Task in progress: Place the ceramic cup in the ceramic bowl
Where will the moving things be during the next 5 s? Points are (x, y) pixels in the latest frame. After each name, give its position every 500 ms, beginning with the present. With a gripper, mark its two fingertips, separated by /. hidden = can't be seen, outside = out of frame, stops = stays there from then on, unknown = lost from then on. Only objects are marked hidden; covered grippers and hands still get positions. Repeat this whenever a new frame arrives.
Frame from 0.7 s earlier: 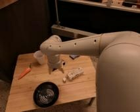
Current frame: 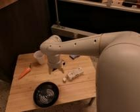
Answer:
robot's right gripper: (49, 73)/(63, 71) (49, 73)/(63, 71) (49, 73)/(63, 71) (49, 73)/(63, 71) (49, 73)/(63, 71) (49, 73)/(63, 71) (49, 73)/(63, 71) (49, 72)/(62, 70) (41, 63)/(54, 62) (35, 53)/(47, 53) (37, 49)/(48, 49)

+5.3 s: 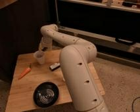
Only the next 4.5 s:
white cup: (40, 57) (40, 57) (40, 57) (39, 57) (39, 58) (38, 57) (39, 59) (39, 70) (44, 83) (45, 88)
robot's right gripper: (38, 50)/(49, 50) (38, 53)/(49, 52) (37, 54)/(47, 53) (36, 55)/(47, 54) (38, 58)/(44, 57) (42, 55)/(43, 55) (45, 56)/(46, 56) (44, 71)/(45, 71) (48, 83)/(52, 81) (43, 89)/(57, 84)

